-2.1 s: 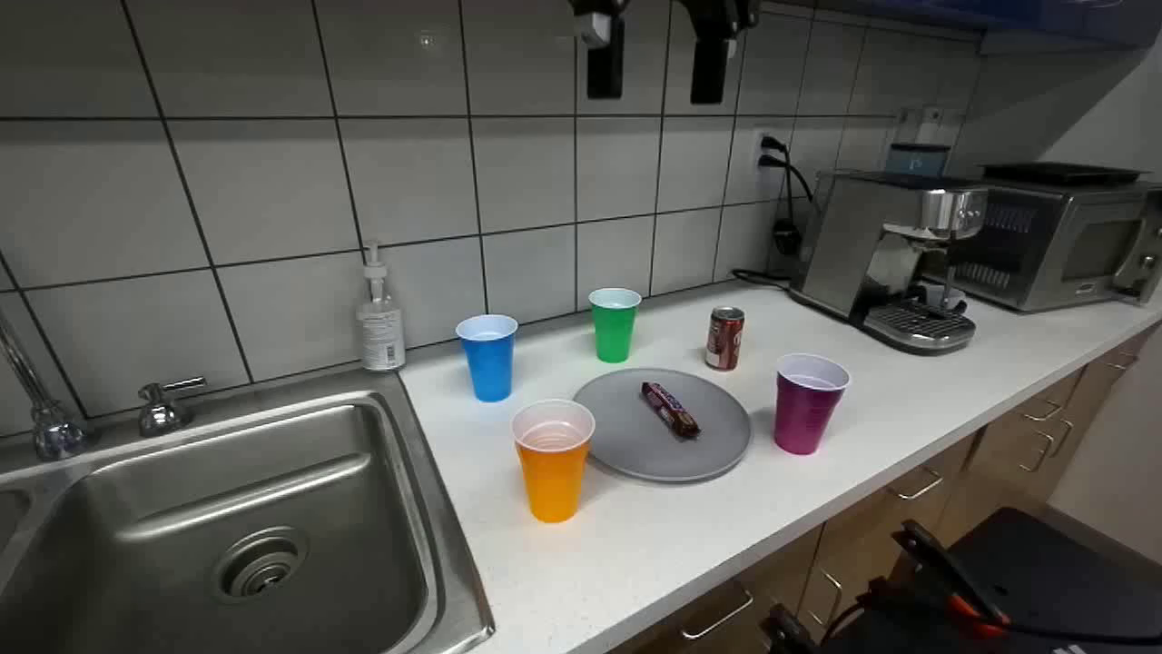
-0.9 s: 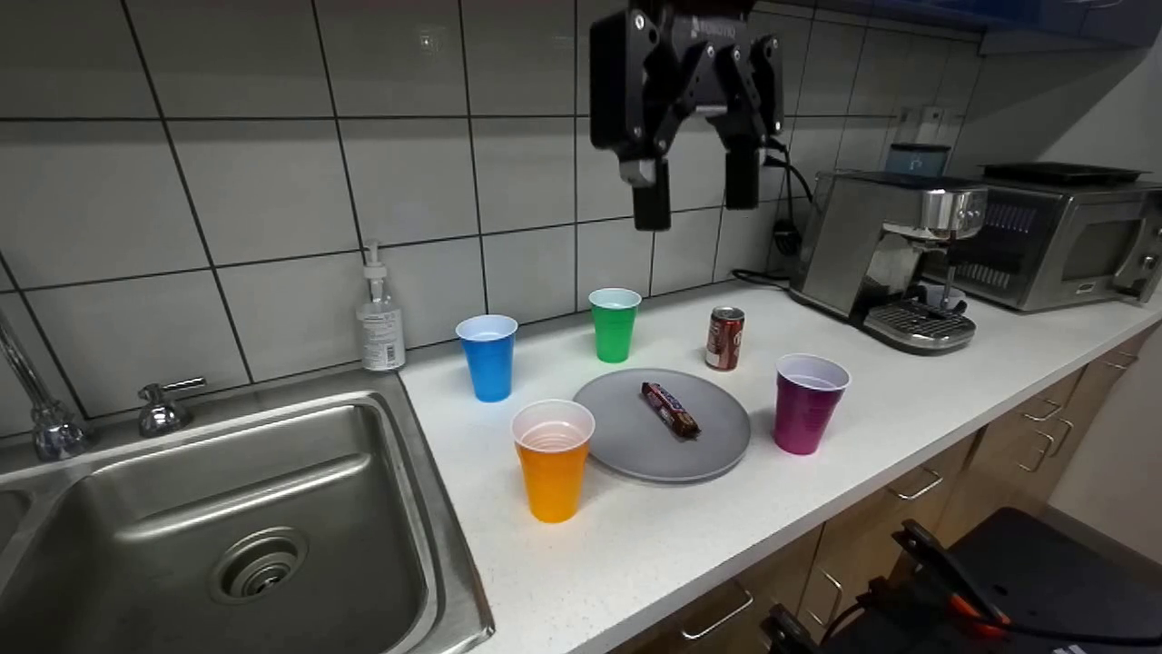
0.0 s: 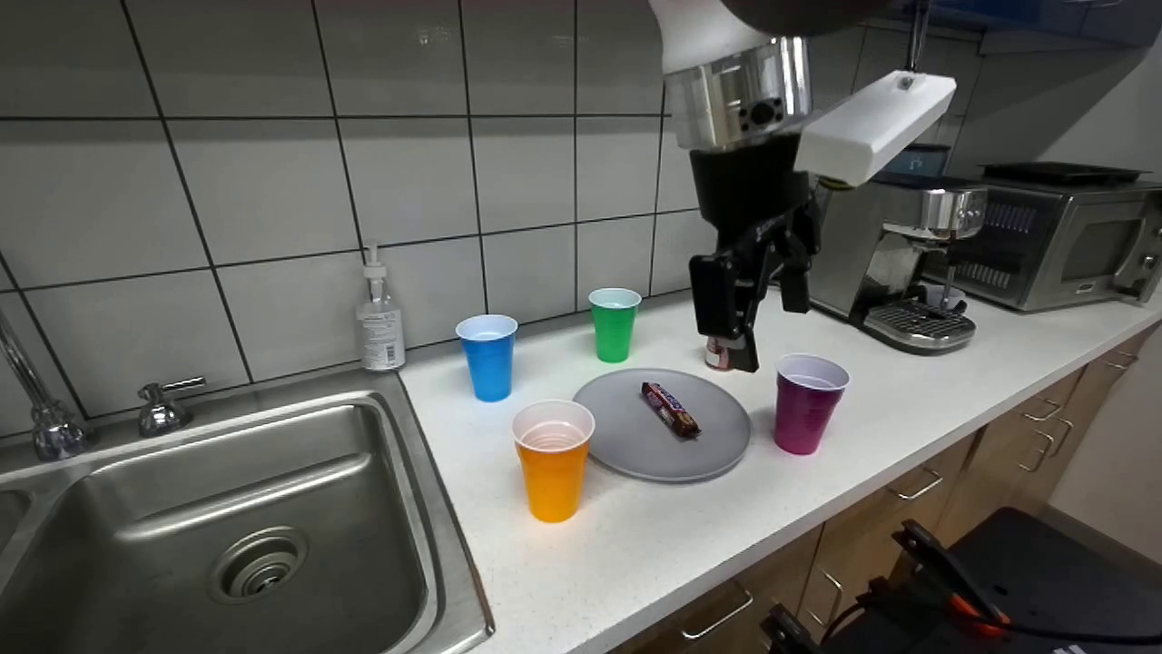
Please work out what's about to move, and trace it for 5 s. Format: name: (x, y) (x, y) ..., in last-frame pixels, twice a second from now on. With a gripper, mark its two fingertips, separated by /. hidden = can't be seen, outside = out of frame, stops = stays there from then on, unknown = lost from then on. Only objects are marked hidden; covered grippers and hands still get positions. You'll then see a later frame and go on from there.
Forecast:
gripper: (791, 309)/(748, 362) (809, 324)/(767, 368) (786, 349)/(742, 383) (754, 365)/(710, 395) (741, 376)/(697, 404) (741, 375)/(697, 403) (734, 392)/(690, 420) (712, 408)/(664, 427) (696, 403)/(648, 419) (682, 409)/(650, 419) (671, 409)/(662, 411)

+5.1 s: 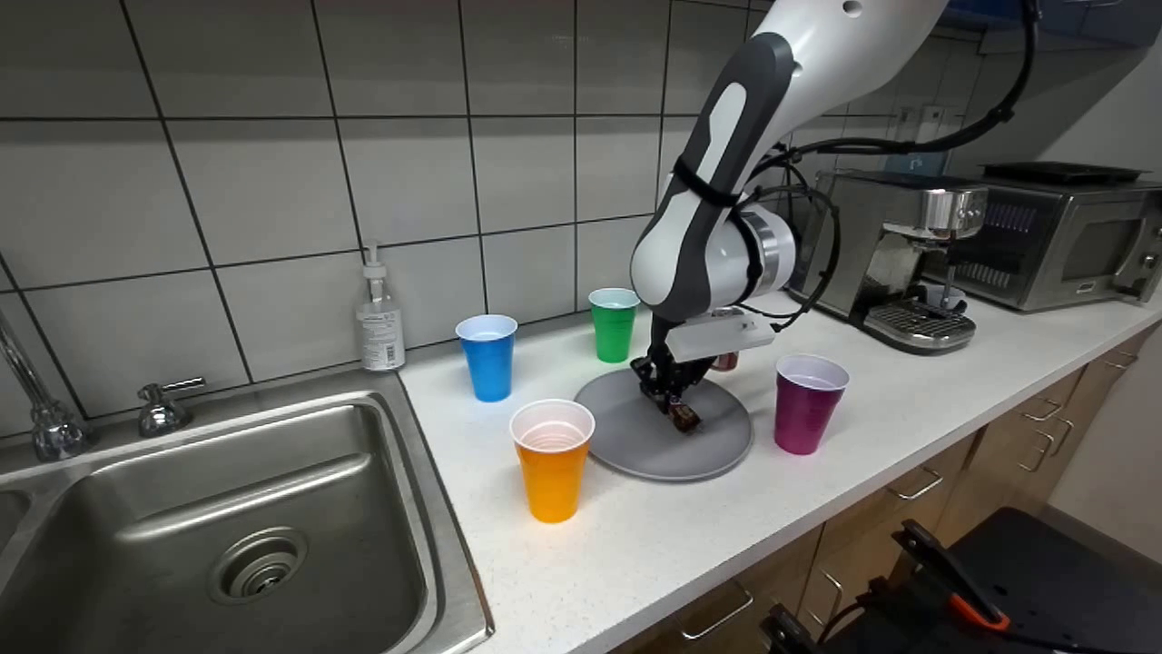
brown wrapped candy bar: (672, 405) (686, 374) (700, 343) (717, 314) (747, 297) (792, 299) (830, 322) (850, 362) (854, 382) (857, 398) (857, 399)
gripper: (672, 407)/(664, 410) (682, 386)/(673, 389) (690, 354)/(681, 356) (714, 321)/(705, 323) (748, 299)/(738, 301) (795, 300)/(785, 301) (839, 325)/(829, 326) (856, 366)/(845, 367) (857, 386)/(846, 387) (863, 394)/(846, 395) (869, 374)/(821, 379)

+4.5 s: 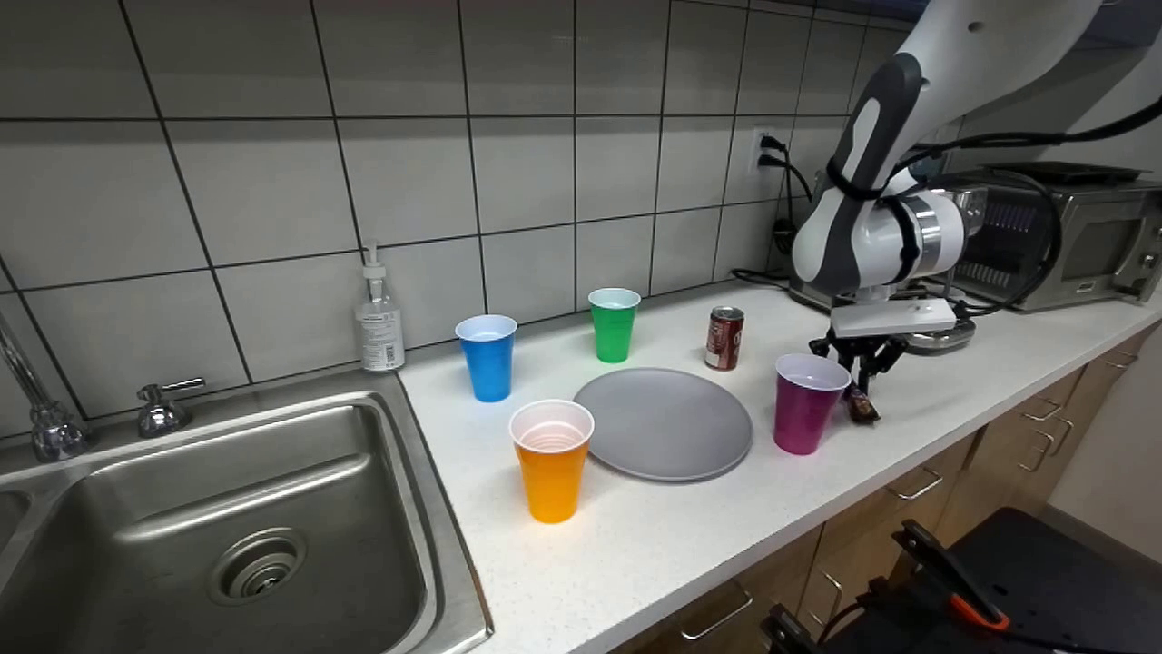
gripper: (862, 394)/(848, 395) (869, 376)/(824, 382) (857, 337)/(801, 346) (852, 310)/(797, 320) (827, 308)/(772, 319) (784, 319)/(731, 333) (792, 323)/(738, 340) (811, 339)/(755, 357) (812, 349)/(757, 368) (809, 381)/(755, 400) (799, 388)/(750, 406)

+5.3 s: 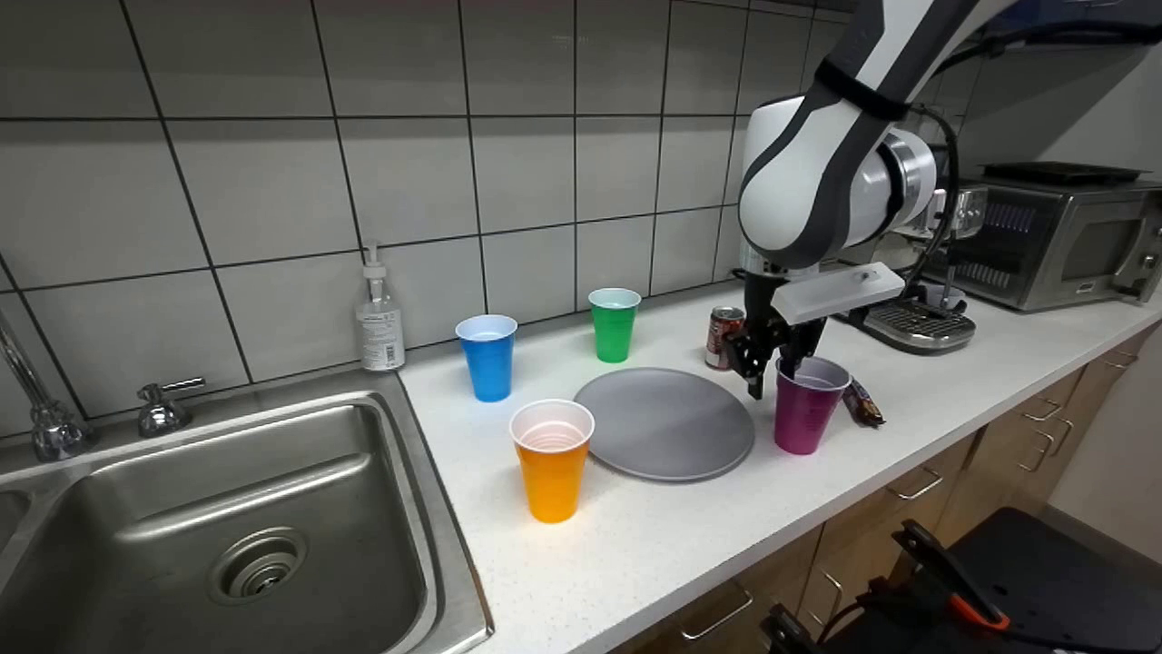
purple plastic cup: (806, 403) (794, 398) (777, 391) (759, 383) (741, 376) (730, 383) (721, 389) stops
gripper: (785, 385)/(756, 396) (771, 386)/(768, 387) (763, 357)/(760, 358) (739, 343)/(737, 344) (721, 362)/(719, 363) (707, 375)/(703, 377) (717, 361)/(686, 378) (718, 343)/(671, 367) (716, 342)/(670, 365) (711, 336)/(664, 359) (686, 331)/(636, 350)

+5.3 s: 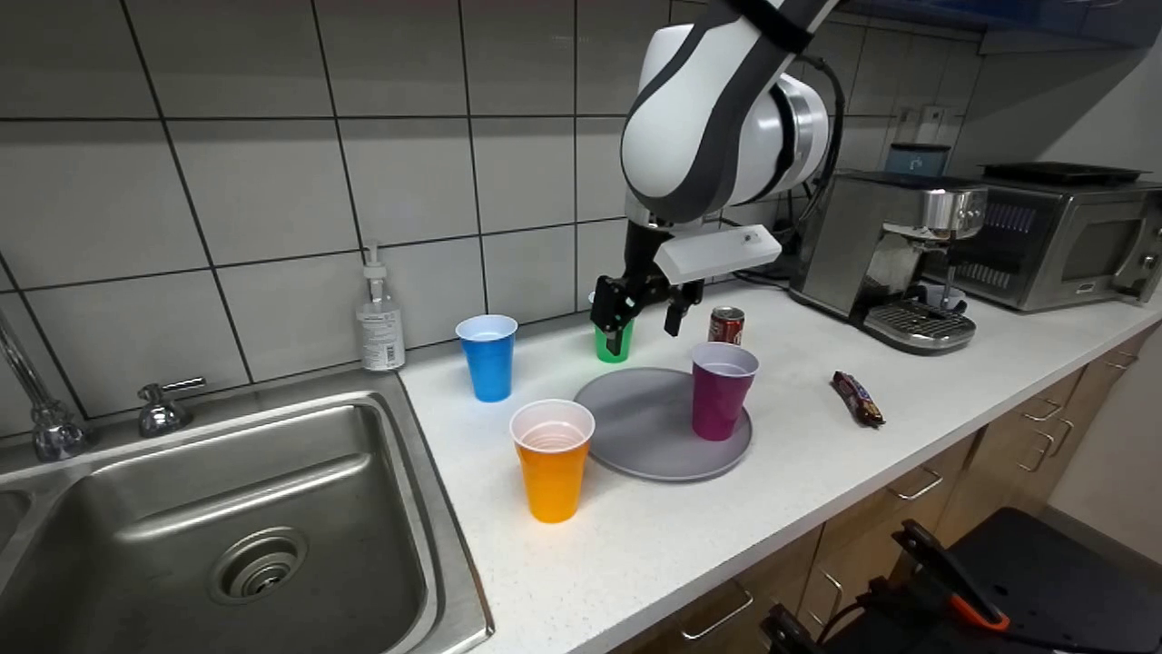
gripper: (667, 332)/(616, 351) (639, 334)/(587, 354) (625, 349)/(575, 373) (628, 366)/(580, 392) (630, 381)/(583, 409) (633, 395)/(587, 425) (624, 395)/(577, 424) (614, 394)/(565, 420) (613, 404)/(564, 430) (600, 417)/(575, 431) (586, 426)/(583, 427)

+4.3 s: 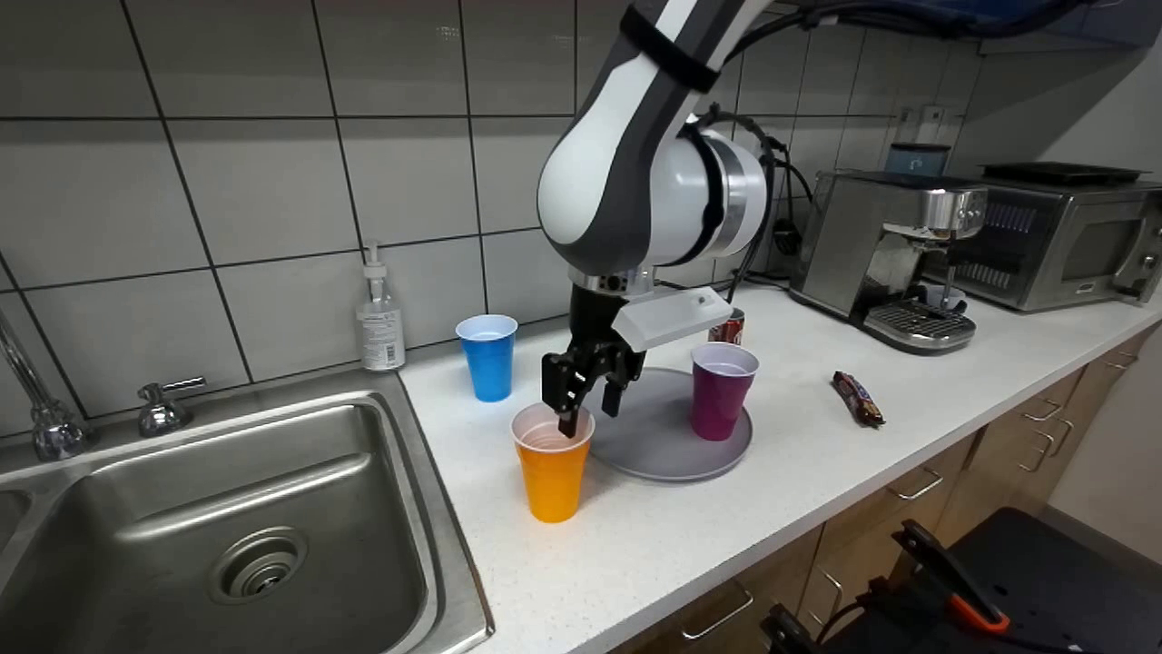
orange plastic cup: (554, 458) (549, 452) (543, 446) (544, 435) (567, 404) (590, 375) (625, 382) (653, 389) (660, 401) (664, 412) (668, 416)
gripper: (607, 411)/(568, 432) (592, 425)/(583, 430) (585, 426)/(583, 427) (564, 404)/(562, 405) (586, 360)/(584, 360) (619, 353)/(617, 353) (657, 360)/(655, 361) (683, 368)/(680, 368) (687, 378)/(685, 379) (691, 388)/(687, 390) (708, 383)/(673, 393)

